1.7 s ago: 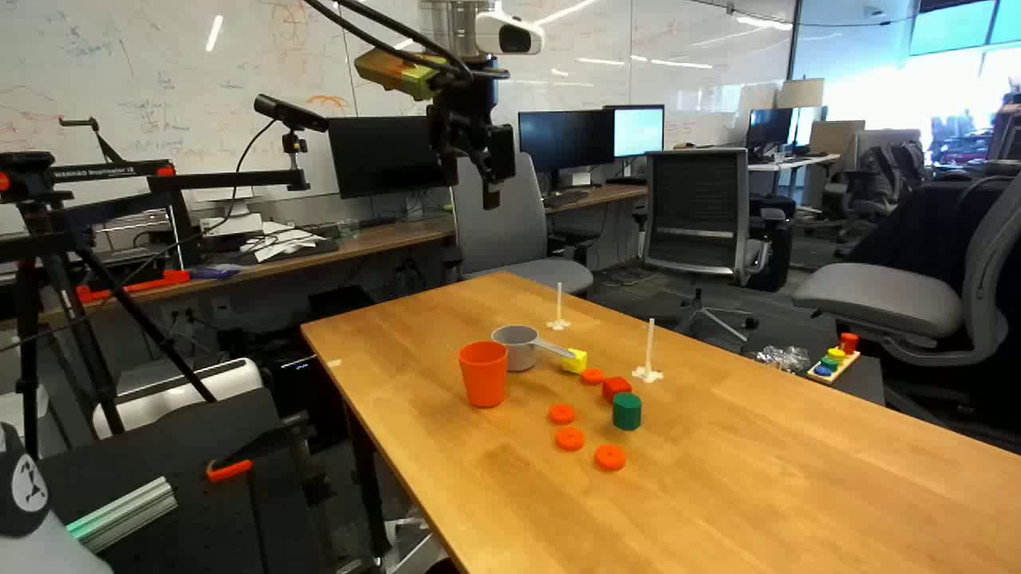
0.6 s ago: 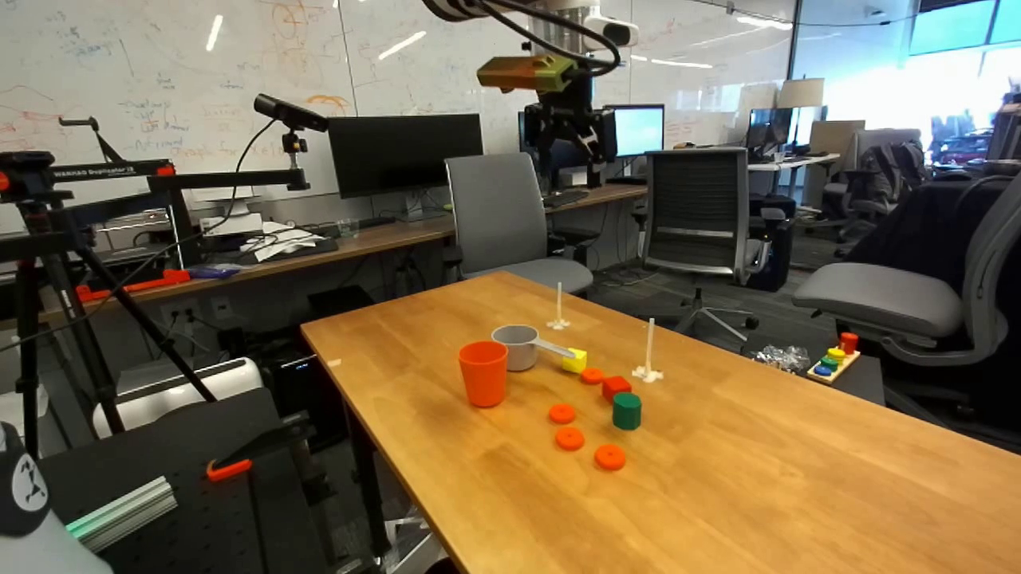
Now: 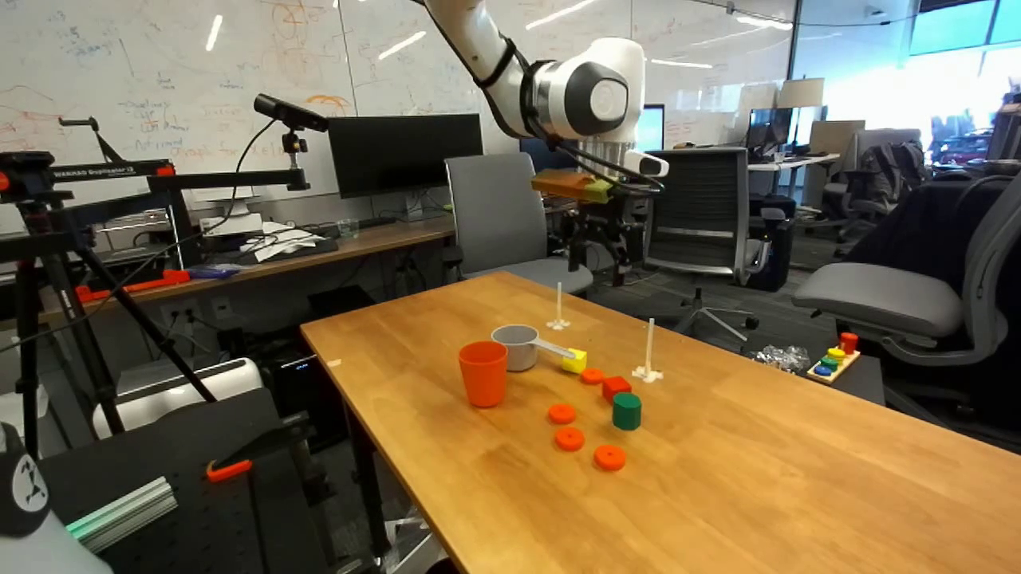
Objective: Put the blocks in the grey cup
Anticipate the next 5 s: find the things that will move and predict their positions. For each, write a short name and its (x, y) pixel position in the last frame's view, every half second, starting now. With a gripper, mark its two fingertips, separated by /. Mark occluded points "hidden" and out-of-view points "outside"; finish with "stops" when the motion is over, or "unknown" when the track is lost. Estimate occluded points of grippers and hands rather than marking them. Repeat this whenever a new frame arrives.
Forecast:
gripper: (617, 285)/(576, 272) (594, 304)/(555, 292) (606, 328)/(566, 316) (610, 346)/(570, 332) (620, 362)/(579, 346) (627, 360)/(585, 344) (618, 346)/(577, 331) (579, 355)/(541, 340) (579, 361)/(540, 347) (584, 353)/(545, 340) (592, 364)/(551, 349)

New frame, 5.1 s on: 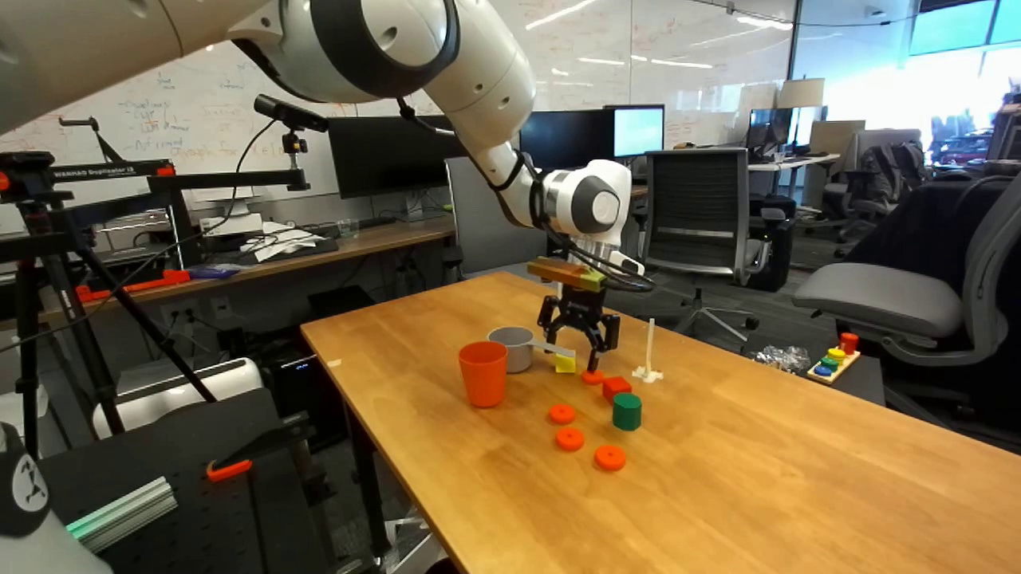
yellow cube block: (565, 362) (565, 362) (565, 360) (551, 316) (525, 284) (505, 317) (506, 344) hidden hidden hidden hidden
gripper: (591, 370)/(551, 354) (581, 377)/(554, 366) (576, 374)/(558, 367) (575, 316)/(557, 311) (535, 291)/(518, 285) (505, 329)/(490, 321) (512, 333)/(485, 319) (553, 339)/(515, 323) (609, 358)/(571, 336) (621, 378)/(589, 350) (624, 397)/(593, 368)

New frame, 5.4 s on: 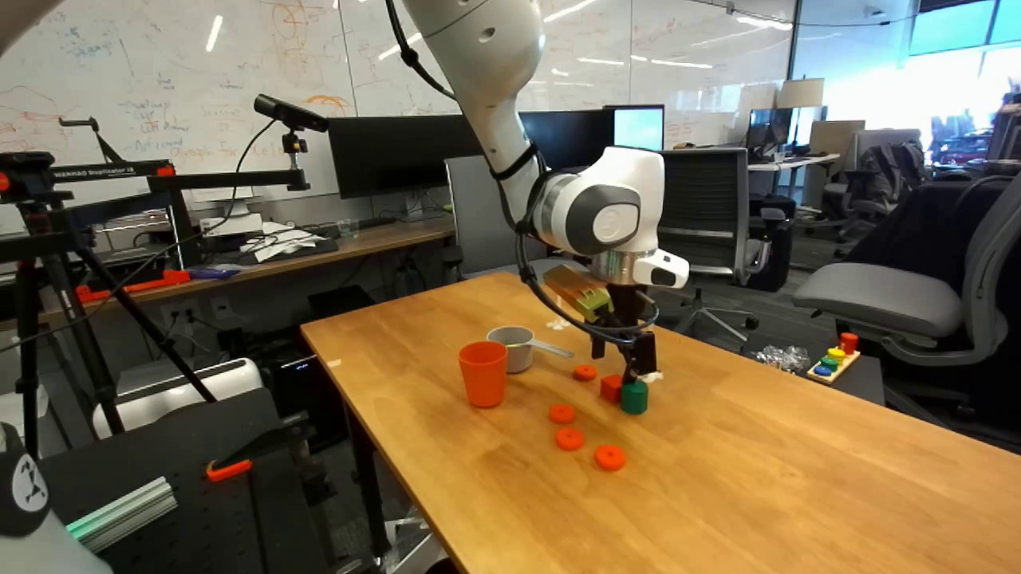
red cube block: (614, 389) (611, 386) (611, 386) (611, 386) (611, 386) (611, 386) (610, 386) (609, 385) (608, 375) (593, 312) (541, 285)
green cylinder block: (633, 397) (632, 394) (630, 394) (630, 394) (630, 394) (630, 394) (629, 394) (626, 393) (625, 384) (609, 318) (556, 291)
gripper: (629, 388)/(598, 360) (624, 383)/(594, 356) (612, 370)/(577, 347) (622, 374)/(575, 357) (637, 366)/(586, 355) (648, 383)/(598, 371) (651, 387)/(601, 375) (635, 400)/(595, 389) (636, 398)/(597, 386) (627, 324)/(590, 318) (565, 284)/(532, 279)

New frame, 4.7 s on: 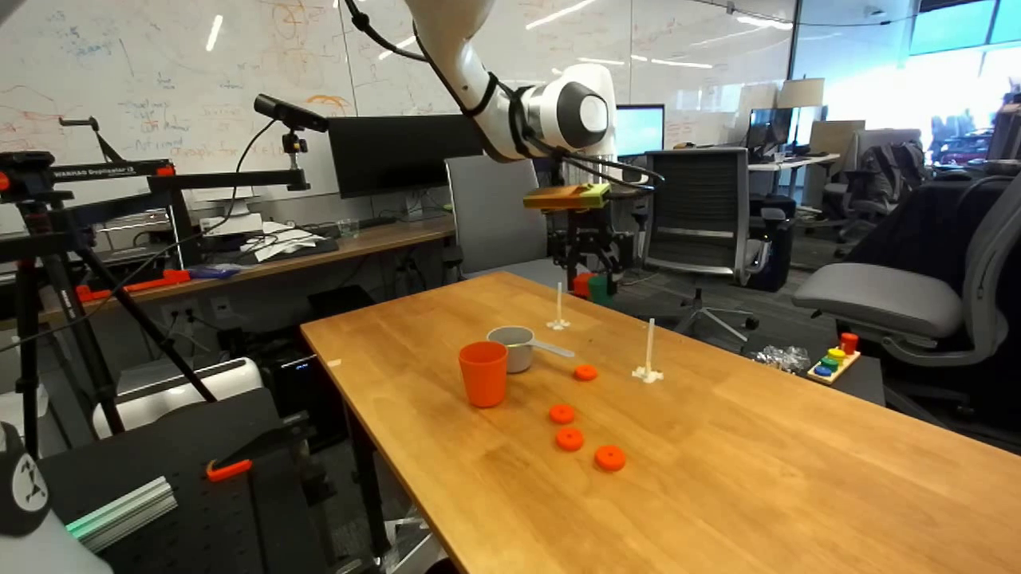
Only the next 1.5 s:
red cube block: (584, 284) (520, 285) (497, 312) (501, 338)
green cylinder block: (600, 289) (534, 292) (509, 317) (514, 338)
gripper: (612, 296)/(576, 292) (543, 295)/(510, 289) (516, 324)/(485, 314) (525, 331)/(486, 319)

